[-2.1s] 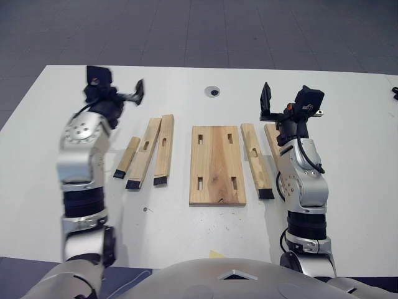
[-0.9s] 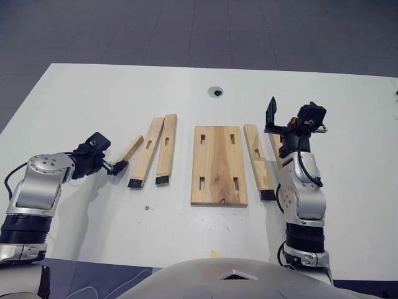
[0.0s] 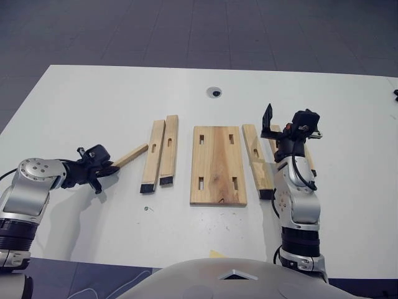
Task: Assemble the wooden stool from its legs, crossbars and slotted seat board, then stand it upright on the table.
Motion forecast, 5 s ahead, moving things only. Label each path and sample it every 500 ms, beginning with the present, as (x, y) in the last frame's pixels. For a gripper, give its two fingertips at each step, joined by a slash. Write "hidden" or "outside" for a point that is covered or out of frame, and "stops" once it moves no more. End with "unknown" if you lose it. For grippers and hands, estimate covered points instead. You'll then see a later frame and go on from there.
short wooden crossbar with one black end: (127, 158) (153, 50) (233, 98) (245, 106) (251, 109) (266, 97) (281, 130) (281, 135) (285, 132) (292, 133) (287, 133)
slotted wooden leg with black end: (258, 161) (258, 161) (258, 161) (258, 161) (258, 161) (258, 161) (258, 161) (262, 161) (272, 157) (277, 157) (276, 156)
slotted wooden leg with black end: (285, 163) (285, 163) (285, 163) (285, 163) (285, 163) (285, 163) (285, 163) (285, 163) (289, 163) (293, 164) (293, 164)
left gripper: (116, 162)/(120, 168) (149, 74)/(155, 77) (215, 123)/(223, 129) (221, 132)/(231, 140) (207, 123)/(219, 129) (132, 64)/(153, 61) (79, 84)/(126, 81) (98, 93)/(144, 90) (103, 97)/(148, 94) (106, 98)/(151, 95) (115, 98)/(160, 95)
right gripper: (270, 103)/(308, 109) (264, 70)/(286, 79) (246, 77)/(235, 68) (244, 83)/(236, 77) (243, 86)/(246, 84) (267, 73)/(277, 75) (282, 113)/(290, 114) (281, 119)/(289, 121) (278, 121)/(288, 123) (290, 112)/(302, 115) (315, 22)/(346, 31)

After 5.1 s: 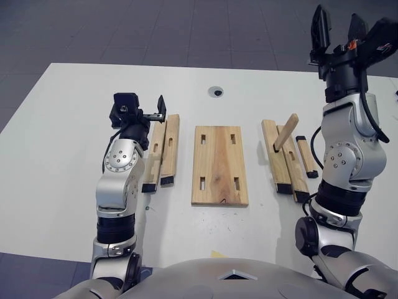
short wooden crossbar with one black end: (286, 133) (285, 132) (285, 132) (281, 131) (280, 131) (282, 131) (290, 113) (300, 89) (256, 66) (240, 69) (235, 74)
slotted wooden leg with black end: (276, 156) (276, 155) (276, 155) (275, 155) (274, 155) (274, 155) (280, 135) (287, 110) (226, 81) (217, 85) (211, 87)
slotted wooden leg with black end: (293, 164) (293, 164) (293, 164) (293, 164) (293, 164) (294, 162) (296, 159) (298, 156) stops
left gripper: (116, 98)/(162, 95) (119, 100)/(164, 98) (121, 107)/(165, 104) (122, 118)/(165, 115) (121, 123)/(163, 121) (121, 124)/(163, 122) (120, 114)/(164, 111) (118, 100)/(164, 97) (200, 50)/(212, 49) (213, 60)/(225, 60) (207, 60)/(218, 59)
right gripper: (320, 4)/(354, 14) (276, 64)/(312, 69) (285, 81)/(317, 84) (285, 126)/(314, 121) (262, 168)/(286, 156) (262, 176)/(284, 160) (273, 157)/(293, 147) (285, 134)/(305, 131) (234, 121)/(253, 112) (224, 126)/(243, 117) (219, 128)/(238, 119)

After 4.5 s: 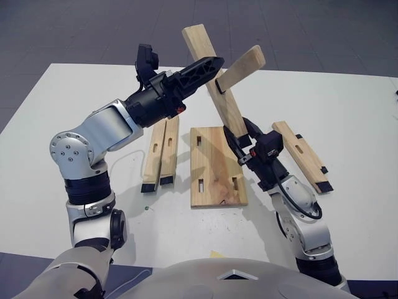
short wooden crossbar with one black end: (240, 69) (235, 74) (230, 78) (206, 58) (177, 39) (181, 86) (182, 106) (183, 126) (181, 137) (172, 135) (164, 134)
slotted wooden leg with black end: (153, 156) (153, 156) (153, 156) (153, 156) (153, 156) (151, 156) (148, 155) (145, 154) (143, 153) (140, 153) (137, 153)
slotted wooden leg with black end: (169, 149) (169, 149) (169, 149) (169, 149) (169, 149) (166, 149) (164, 148) (163, 147) (160, 147) (157, 148) (154, 148)
wooden seat board with four slots: (216, 166) (216, 166) (216, 166) (216, 166) (213, 167) (198, 167) (197, 167) (195, 166) (192, 164) (188, 159) (183, 155)
slotted wooden leg with black end: (217, 85) (211, 87) (205, 88) (178, 68) (145, 47) (146, 75) (149, 95) (152, 115) (150, 127) (140, 128) (130, 128)
left gripper: (213, 60)/(225, 60) (207, 60)/(218, 59) (201, 59)/(212, 58) (169, 33)/(179, 33) (132, 9)/(142, 8) (145, 49)/(155, 46) (148, 70)/(158, 69) (151, 92)/(162, 92) (147, 105)/(159, 106) (132, 107)/(146, 106) (117, 109)/(133, 107)
right gripper: (224, 126)/(243, 117) (219, 128)/(238, 119) (215, 131)/(233, 120) (226, 138)/(246, 126) (238, 156)/(261, 140) (220, 189)/(242, 166) (221, 184)/(243, 163) (221, 180)/(245, 161) (222, 177)/(247, 158) (223, 175)/(248, 154) (224, 172)/(249, 151)

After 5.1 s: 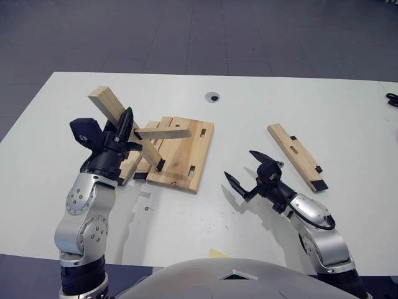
short wooden crossbar with one black end: (162, 133) (172, 131) (177, 132) (176, 137) (176, 142) (176, 146) (204, 153) (201, 151) (189, 141) (189, 148) (190, 150)
wooden seat board with four slots: (182, 154) (183, 154) (184, 154) (186, 155) (188, 156) (190, 156) (215, 162) (216, 160) stops
slotted wooden leg with black end: (127, 128) (139, 125) (144, 125) (143, 127) (143, 130) (142, 133) (174, 131) (171, 129) (162, 124) (166, 123) (168, 123)
left gripper: (114, 110)/(130, 107) (129, 106)/(144, 103) (135, 105)/(150, 103) (135, 110)/(150, 108) (134, 114)/(149, 112) (134, 118)/(149, 117) (164, 115)/(186, 118) (130, 60)/(170, 64) (158, 45)/(195, 70) (187, 42)/(224, 67) (85, 59)/(134, 71)
right gripper: (225, 172)/(249, 151) (221, 171)/(246, 150) (220, 171)/(244, 150) (220, 170)/(244, 148) (220, 169)/(244, 147) (220, 168)/(243, 145) (219, 167)/(241, 142) (217, 168)/(239, 144) (214, 165)/(237, 142) (210, 168)/(233, 145) (211, 168)/(235, 147)

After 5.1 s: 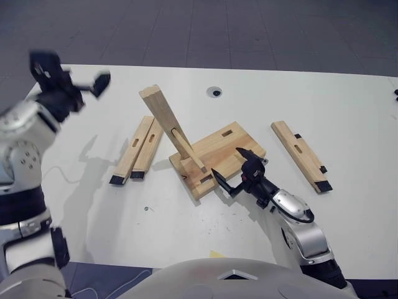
slotted wooden leg with black end: (133, 149) (133, 149) (132, 148) (132, 148) (136, 148) (171, 104) (207, 59) (232, 34) (241, 39) (251, 37) (294, 25)
slotted wooden leg with black end: (150, 147) (150, 147) (150, 147) (150, 147) (160, 149) stops
left gripper: (59, 65)/(110, 73) (88, 131)/(122, 143) (96, 153)/(126, 166) (113, 156)/(134, 168) (115, 160)/(129, 169) (141, 119)/(156, 134) (167, 78)/(183, 99) (186, 54)/(202, 79) (195, 55)/(210, 81) (188, 61)/(205, 85) (138, 83)/(167, 103)
right gripper: (211, 168)/(236, 148) (215, 171)/(239, 151) (215, 171)/(239, 151) (214, 171)/(239, 150) (215, 168)/(241, 149) (240, 103)/(262, 92) (264, 39)/(283, 34) (281, 0)/(297, 0) (287, 0)/(302, 0) (298, 0)/(313, 0) (341, 0)/(356, 0)

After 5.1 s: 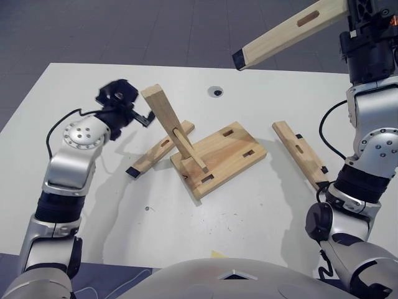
short wooden crossbar with one black end: (190, 150) (248, 178) (248, 178) (249, 176) (242, 151) (236, 126) (229, 101) (230, 101) (230, 101) (227, 103) (225, 106)
slotted wooden leg with black end: (302, 22) (304, 23) (297, 29) (289, 35) (290, 43) (291, 51) (292, 60) (272, 76) (256, 85) (255, 81) (252, 84)
slotted wooden leg with black end: (160, 149) (160, 149) (160, 149) (160, 149) (160, 150) (159, 151) (158, 152) (155, 153) (154, 153) (153, 154) (151, 156)
wooden seat board with four slots: (218, 159) (243, 171) (243, 171) (243, 171) (231, 153) (219, 135) (207, 117) (207, 117) (206, 117) (205, 118) (203, 120)
slotted wooden leg with black end: (168, 123) (208, 158) (208, 158) (208, 157) (206, 142) (203, 126) (201, 111) (202, 110) (201, 111) (199, 113) (197, 117)
left gripper: (127, 87)/(159, 107) (155, 79)/(183, 116) (201, 86)/(209, 136) (216, 122)/(215, 152) (211, 109)/(216, 133) (207, 95)/(217, 114) (202, 82)/(218, 95) (200, 83)/(227, 107) (204, 78)/(235, 109) (203, 80)/(233, 111) (205, 82)/(235, 114)
right gripper: (349, 0)/(364, 0) (349, 0)/(364, 0) (339, 0)/(354, 0) (327, 0)/(343, 0) (317, 10)/(335, 11) (307, 20)/(326, 22) (297, 31)/(317, 34) (273, 50)/(293, 53) (253, 62)/(272, 64) (251, 59)/(270, 61) (246, 63)/(265, 65)

